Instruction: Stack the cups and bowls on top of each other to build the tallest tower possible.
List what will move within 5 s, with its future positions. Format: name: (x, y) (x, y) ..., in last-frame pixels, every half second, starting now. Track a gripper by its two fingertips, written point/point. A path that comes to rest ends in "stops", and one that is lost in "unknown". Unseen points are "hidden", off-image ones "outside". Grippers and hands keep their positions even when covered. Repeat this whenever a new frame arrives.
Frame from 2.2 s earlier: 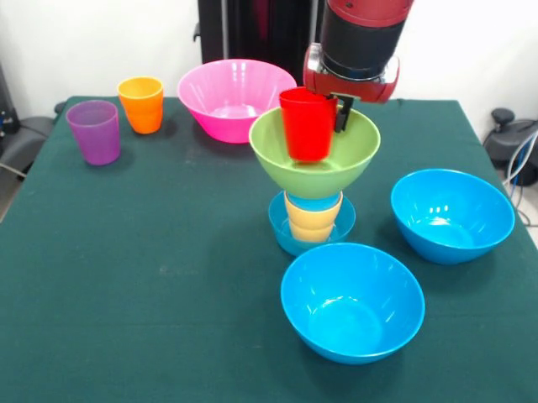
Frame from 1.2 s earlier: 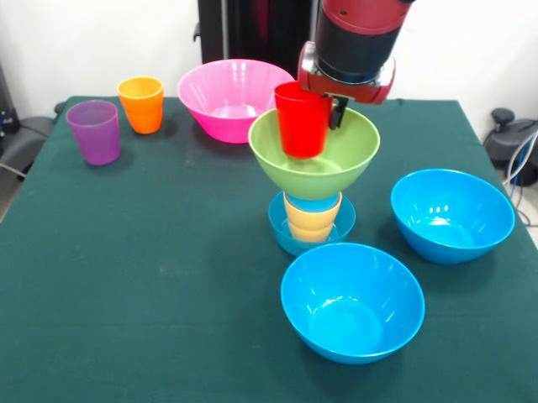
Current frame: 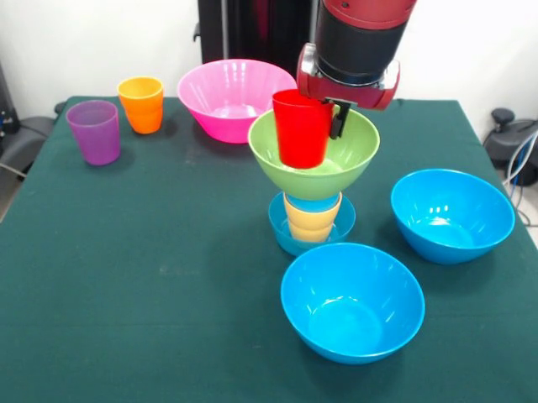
red cup: (303, 128) (305, 128) (306, 127) (303, 127) (297, 128) (296, 129) (299, 130) (303, 130) (306, 133) (310, 139) (310, 139)
gripper: (332, 137)/(332, 137) (334, 138)/(334, 138) (334, 136)/(334, 136) (331, 137)/(331, 137) (323, 138)/(323, 138) (324, 138)/(324, 138) (327, 138)/(327, 138) (332, 139)/(332, 139) (332, 139)/(332, 139) (353, 143)/(321, 137) (356, 143)/(325, 138)

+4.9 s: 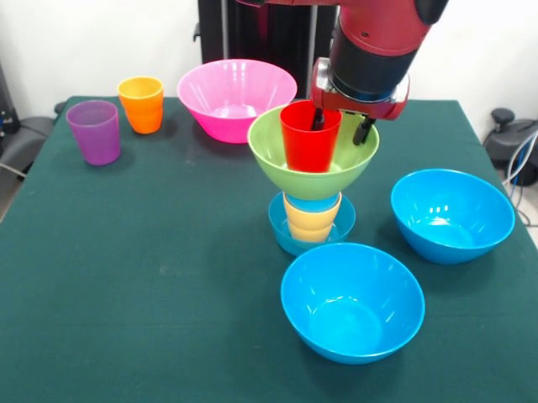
gripper: (356, 143)/(325, 138) (357, 143)/(325, 138) (366, 134)/(334, 128) (376, 122)/(342, 115) (381, 109)/(346, 100) (387, 84)/(350, 74) (409, 80)/(371, 70) (444, 83)/(404, 74) (470, 90)/(434, 79) (456, 119)/(420, 109) (467, 133)/(433, 123)

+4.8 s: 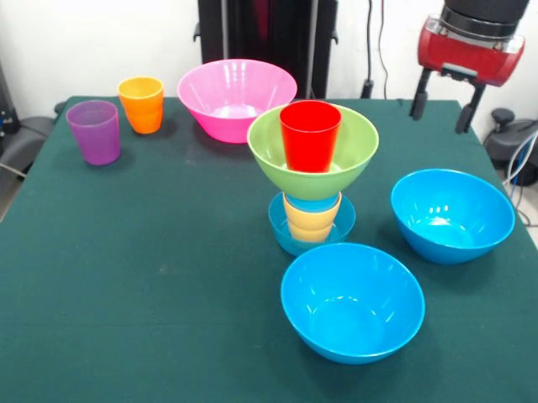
gripper: (458, 131)/(424, 121) (480, 137)/(446, 128) (484, 145)/(450, 136) (479, 174)/(446, 165) (500, 183)/(468, 175) (500, 188)/(468, 180) (492, 194)/(461, 185) (488, 199)/(458, 191) (501, 204)/(469, 196) (519, 217)/(485, 208) (522, 234)/(488, 225)

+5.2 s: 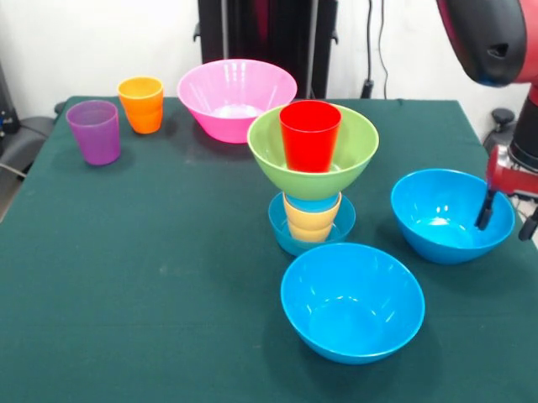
blue bowl: (451, 216) (451, 216) (451, 216) (441, 213) (436, 206) (431, 170) (434, 107) (442, 77) (442, 47) (443, 19) (421, 10)
gripper: (522, 238)/(490, 230) (523, 240)/(492, 232) (514, 239)/(484, 230) (493, 229)/(492, 229) (491, 225)/(491, 225) (479, 186)/(479, 186) (482, 126)/(482, 126) (493, 104)/(493, 104) (494, 68)/(494, 68) (499, 41)/(499, 41) (476, 29)/(476, 29)

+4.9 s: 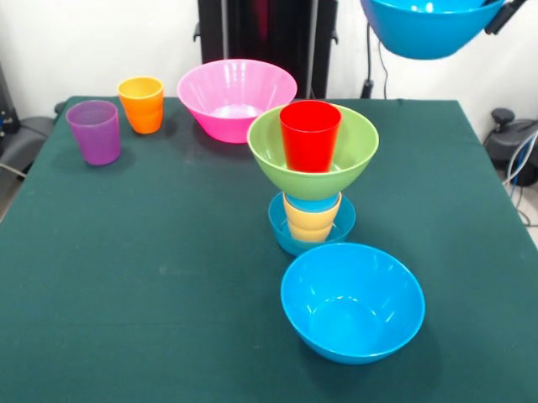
blue bowl: (430, 10) (391, 8) (382, 1) (390, 0) (374, 0) (358, 2) (353, 11) (353, 28) (347, 30) (336, 37) (314, 50)
gripper: (486, 29)/(486, 29) (448, 30)/(448, 30) (448, 20)/(448, 20) (468, 2)/(468, 2) outside outside (423, 25)/(423, 25) (416, 43)/(416, 43) (412, 43)/(412, 43) (399, 52)/(399, 52) (371, 67)/(371, 67)

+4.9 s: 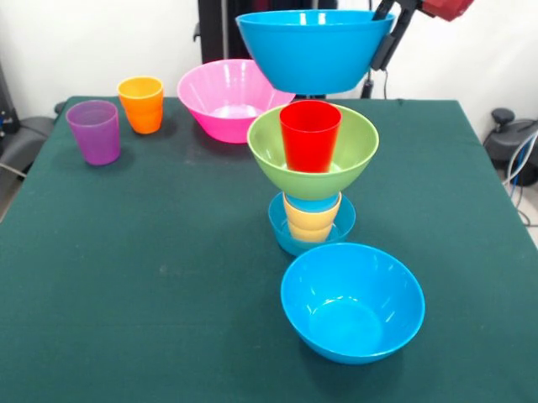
blue bowl: (314, 50) (311, 51) (311, 54) (313, 58) (307, 63) (302, 69) (305, 70) (309, 71) (315, 73) (318, 76) (316, 80)
gripper: (371, 67)/(371, 67) (369, 68)/(369, 68) (367, 72)/(367, 72) (370, 76)/(370, 76) (364, 80)/(364, 80) (358, 86)/(358, 86) (360, 85)/(360, 85) (364, 87)/(364, 87) (371, 88)/(371, 88) (375, 93)/(375, 93) (371, 95)/(371, 95)

